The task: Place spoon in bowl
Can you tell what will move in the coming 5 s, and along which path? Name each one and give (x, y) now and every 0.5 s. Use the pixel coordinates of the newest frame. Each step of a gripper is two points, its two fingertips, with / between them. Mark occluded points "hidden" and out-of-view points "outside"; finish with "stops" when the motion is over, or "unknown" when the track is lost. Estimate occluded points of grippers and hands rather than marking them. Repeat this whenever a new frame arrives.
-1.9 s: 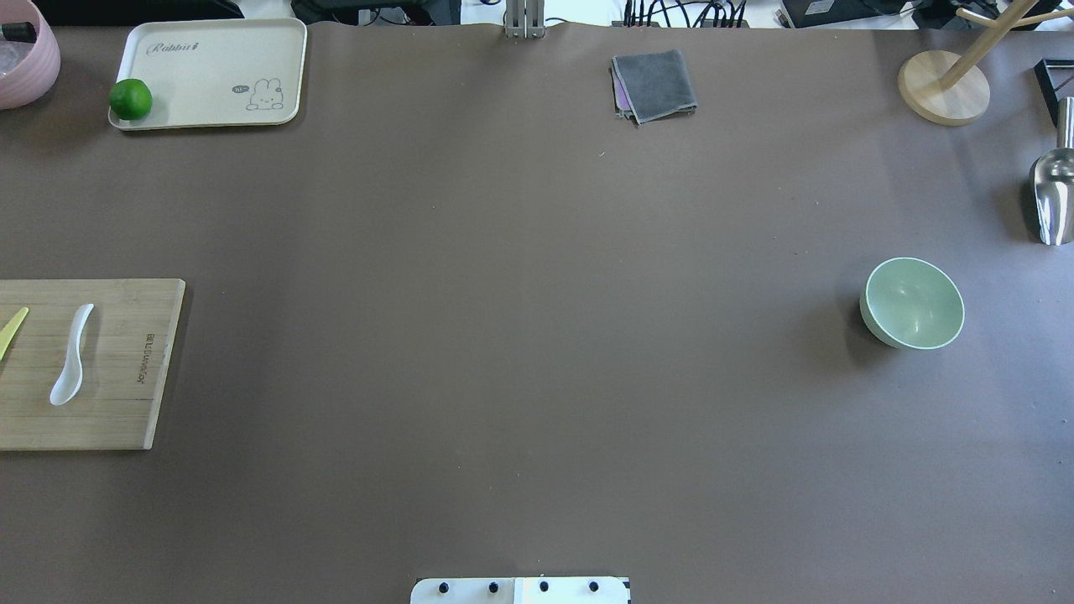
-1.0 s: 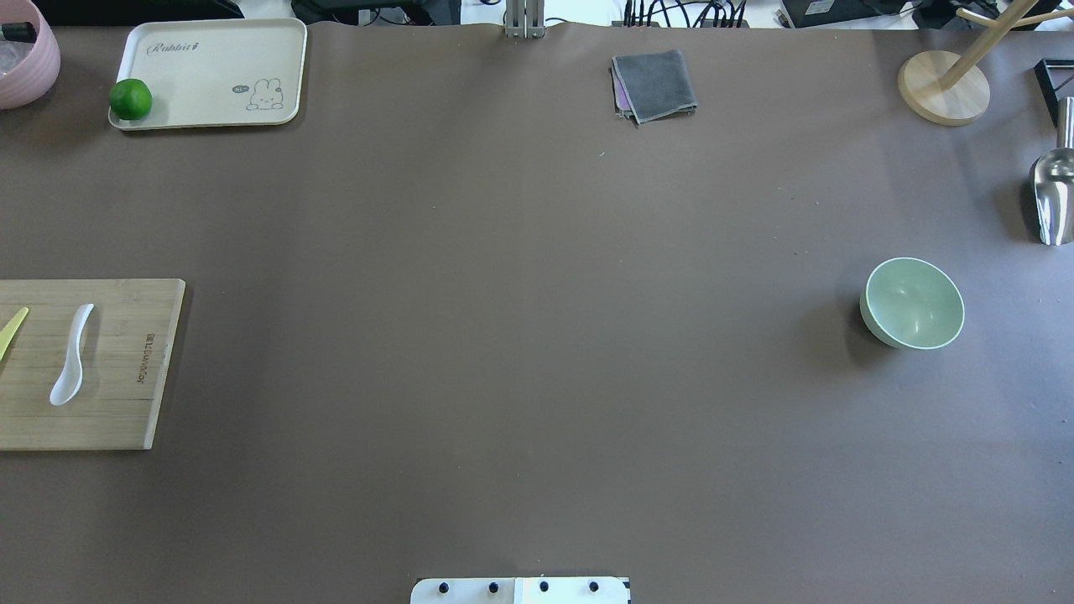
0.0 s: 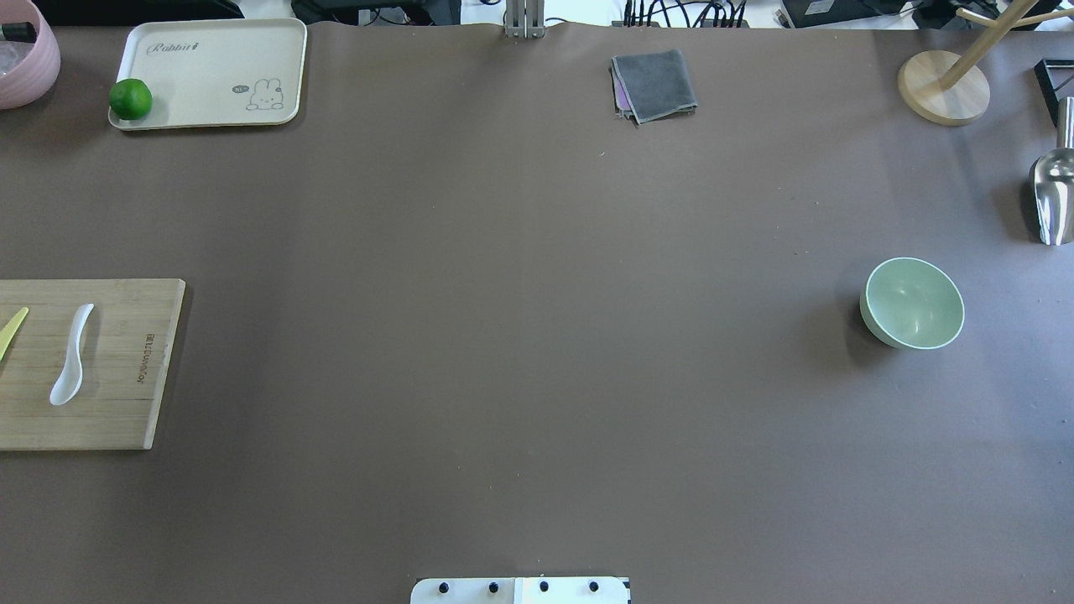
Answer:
light green bowl: (913, 304) (913, 304) (913, 304) (913, 304) (913, 304) (913, 304) (900, 296) (887, 289) (829, 291) (729, 301) (619, 327)
robot's left gripper: outside outside outside outside outside outside/(18, 255) outside/(45, 268) (22, 286)/(83, 290) (44, 308)/(100, 311) (58, 322)/(107, 325) (63, 328)/(98, 330)
robot's right gripper: outside outside outside (1005, 238)/(1062, 238) (963, 264)/(1018, 261) (944, 283)/(997, 279) (936, 295)/(983, 290) (940, 294)/(944, 294) (866, 284)/(868, 284) (742, 310)/(744, 310) (651, 343)/(653, 343)

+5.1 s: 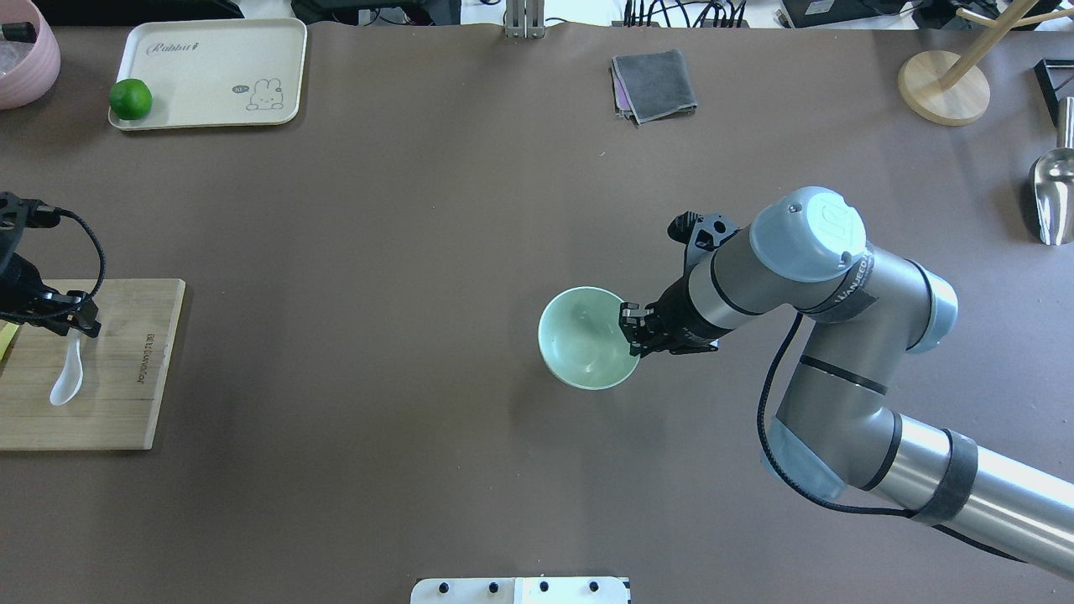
light green bowl: (589, 337) (553, 355) (539, 371) stops
white soup spoon: (72, 357) (83, 351) (153, 327) (274, 323) (396, 333) (493, 354) (527, 349) stops
robot's left gripper: (65, 329)/(96, 331) (83, 327)/(94, 328) (157, 296)/(168, 295) (300, 290)/(311, 288) (409, 301)/(420, 298) (493, 330)/(504, 328) (513, 336)/(529, 333) (379, 294)/(444, 290) (150, 236)/(220, 253) outside outside
robot's right gripper: (635, 349)/(638, 349) (597, 369)/(600, 370) (584, 382)/(587, 383) (570, 368)/(607, 378) (641, 306)/(701, 325) (797, 286)/(856, 300) (895, 285)/(955, 293) (933, 279)/(993, 285) (1005, 268)/(1065, 269) (1046, 254)/outside (1066, 250)/outside

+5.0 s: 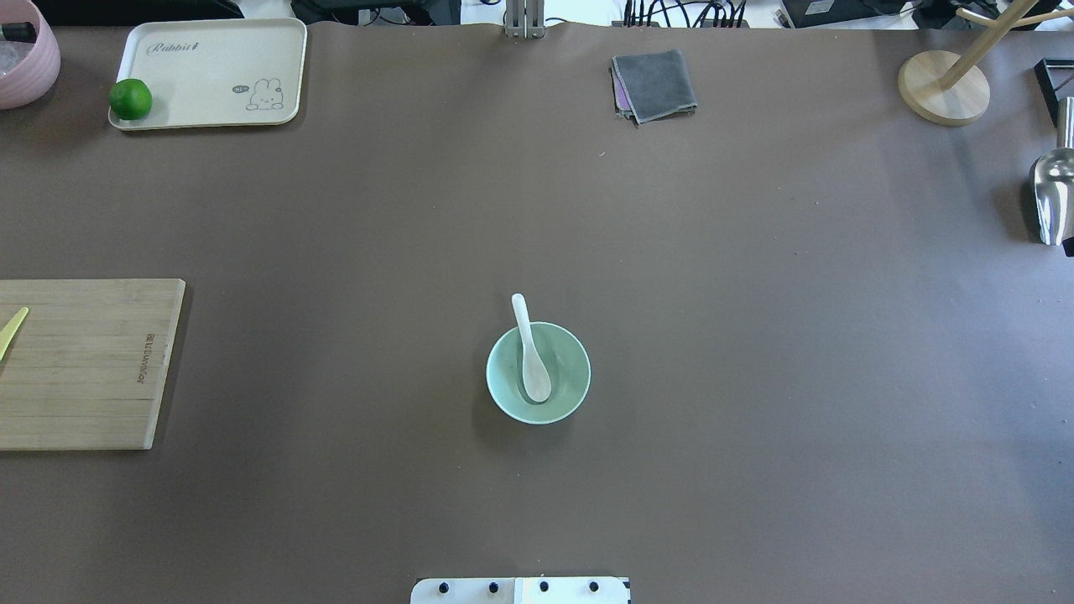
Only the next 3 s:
robot's right gripper: (1066, 250)/outside (1066, 248)/outside (1069, 249)/outside outside outside outside outside

